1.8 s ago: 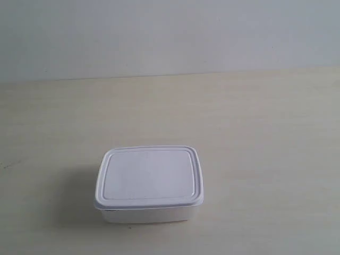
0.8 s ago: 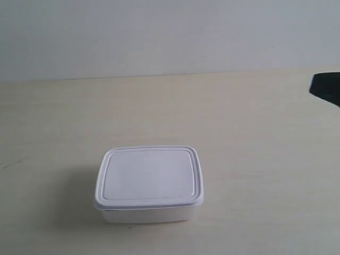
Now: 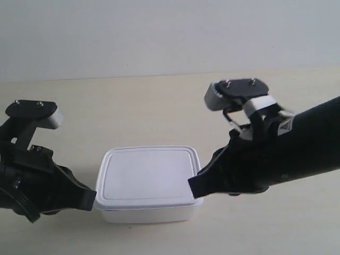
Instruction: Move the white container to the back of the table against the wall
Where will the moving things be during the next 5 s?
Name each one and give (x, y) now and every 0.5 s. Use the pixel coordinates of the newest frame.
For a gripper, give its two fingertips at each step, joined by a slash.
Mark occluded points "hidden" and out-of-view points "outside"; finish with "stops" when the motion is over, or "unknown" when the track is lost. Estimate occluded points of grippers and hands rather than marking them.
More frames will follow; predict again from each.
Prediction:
white lidded plastic container: (149, 184) (149, 184) (149, 184) (149, 184) (154, 176) (158, 165) (163, 156) (164, 148) (167, 140) (169, 134) (174, 126)
robot's left gripper: (89, 194)/(89, 194) (91, 231)/(91, 231) (107, 235)/(107, 235) (108, 226)/(109, 226) (121, 215)/(121, 215) (132, 191)/(133, 192) (135, 188)/(135, 188) (137, 176)/(137, 176) (140, 161)/(140, 162) (147, 163)/(147, 163) (141, 148)/(141, 148)
robot's right gripper: (201, 175)/(201, 175) (179, 224)/(180, 224) (183, 235)/(183, 235) (182, 224)/(182, 224) (180, 213)/(180, 213) (170, 188)/(170, 188) (180, 188)/(180, 188) (192, 170)/(192, 170) (186, 168)/(186, 168) (196, 163)/(196, 163) (192, 146)/(193, 146)

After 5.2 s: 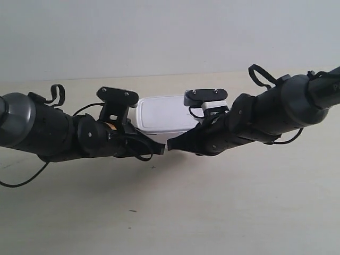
white lidded plastic container: (176, 122) (178, 116) (179, 111) (180, 105) (178, 100) (176, 94) (173, 89) (170, 85) (168, 82) (167, 80) (166, 79)
robot's left gripper: (145, 142)/(145, 142) (141, 135)/(142, 136) (149, 118)/(150, 118) (152, 119)/(152, 119) (147, 102)/(147, 102) (146, 102)/(146, 102) (122, 101)/(122, 101) (120, 101)/(120, 101) (136, 92)/(136, 92) (136, 92)/(136, 92) (132, 94)/(132, 94)
robot's right gripper: (190, 147)/(190, 147) (199, 139)/(199, 139) (200, 127)/(200, 127) (194, 124)/(194, 124) (189, 121)/(189, 121) (182, 111)/(182, 111) (179, 106)/(179, 106) (170, 95)/(170, 95) (180, 96)/(180, 96) (178, 85)/(179, 85) (181, 94)/(181, 94)

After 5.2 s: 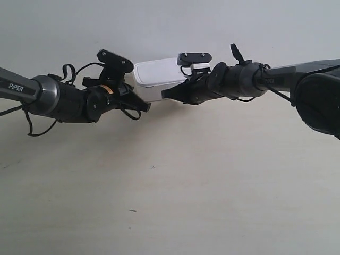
robot's left gripper: (134, 91)/(135, 91) (142, 92)/(142, 92) (147, 93)/(147, 93) (151, 90)/(151, 90) (151, 96)/(152, 97) stops
robot's right gripper: (179, 97)/(179, 97) (192, 90)/(192, 90) (192, 91)/(192, 91) (193, 89)/(193, 89) (193, 87)/(193, 87) (193, 87)/(193, 87) (193, 93)/(193, 93) (195, 90)/(195, 90) (193, 90)/(193, 90) (192, 89)/(192, 89) (194, 83)/(194, 83)

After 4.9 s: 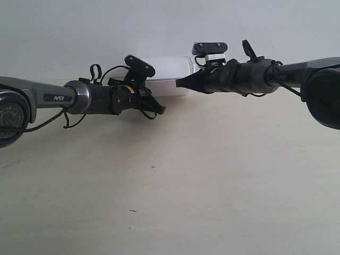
robot's left gripper: (151, 95)/(151, 95) (151, 95)/(151, 95) (151, 99)/(151, 99) (147, 98)/(147, 98) (132, 88)/(132, 88) (104, 84)/(104, 84) (76, 60)/(76, 60) outside outside outside outside
robot's right gripper: (194, 83)/(194, 83) (193, 87)/(193, 87) (191, 91)/(191, 91) (196, 96)/(196, 96) (210, 70)/(210, 70) (236, 75)/(237, 75) (316, 37)/(316, 37) outside outside outside outside

